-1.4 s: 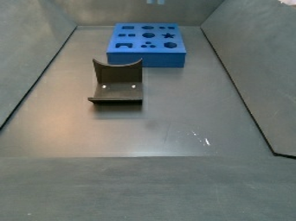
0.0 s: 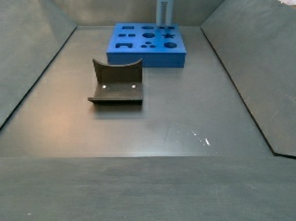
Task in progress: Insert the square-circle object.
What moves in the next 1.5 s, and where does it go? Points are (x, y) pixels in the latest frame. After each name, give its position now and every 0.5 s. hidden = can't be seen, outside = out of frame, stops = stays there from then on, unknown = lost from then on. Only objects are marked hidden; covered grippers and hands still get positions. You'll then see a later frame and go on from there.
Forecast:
light blue two-pronged peg: (165, 6) (167, 8) (170, 11) (169, 13)

